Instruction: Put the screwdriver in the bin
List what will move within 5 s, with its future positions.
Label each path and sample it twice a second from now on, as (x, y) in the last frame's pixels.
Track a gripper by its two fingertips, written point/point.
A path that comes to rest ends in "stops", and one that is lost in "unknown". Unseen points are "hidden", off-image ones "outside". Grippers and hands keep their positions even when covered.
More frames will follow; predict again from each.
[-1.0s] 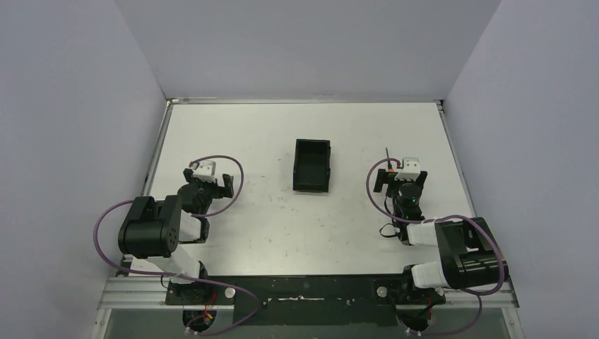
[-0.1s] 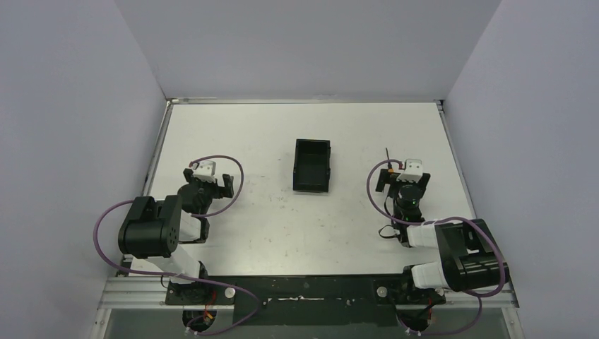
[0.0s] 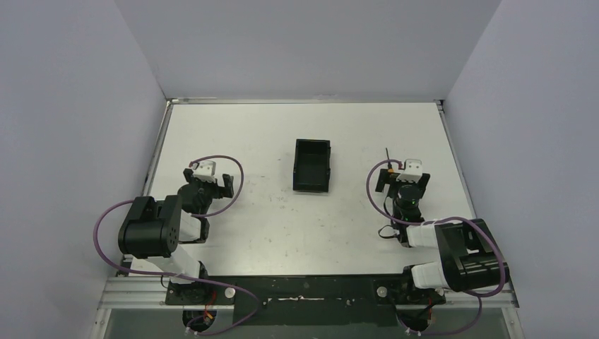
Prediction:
orange-handled screwdriver: (390, 167) (390, 167) (390, 167) (390, 167) (390, 167) (390, 167) (390, 167) (391, 166) (392, 161) (396, 151) (371, 152)
right gripper: (383, 172)/(427, 175) (381, 161)/(425, 162) (378, 151)/(423, 152) (379, 146)/(422, 147) (379, 154)/(418, 155) (379, 169)/(408, 170) (384, 173)/(399, 174) (387, 174)/(396, 174) (389, 169)/(398, 169) (392, 159)/(401, 159) (368, 159)/(377, 159)

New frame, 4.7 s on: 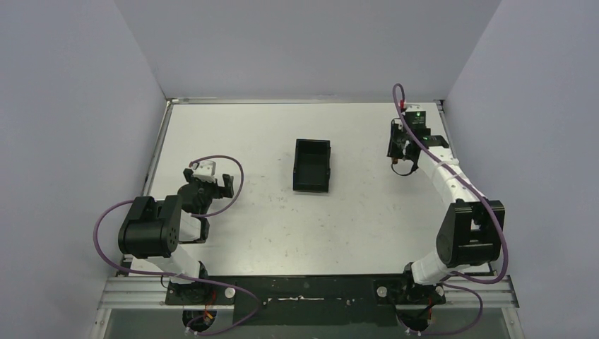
orange-handled screwdriver: (393, 148) (352, 155) (325, 161) (318, 165) (315, 168) stops
right gripper: (389, 155)/(399, 155) (350, 162)/(359, 161) (324, 168)/(332, 166) (317, 172)/(325, 170) (314, 174)/(323, 172) (309, 172)/(328, 170) (297, 164)/(332, 161) (295, 156)/(336, 152) (316, 153)/(357, 150) (364, 147)/(406, 146) (396, 142)/(440, 143)

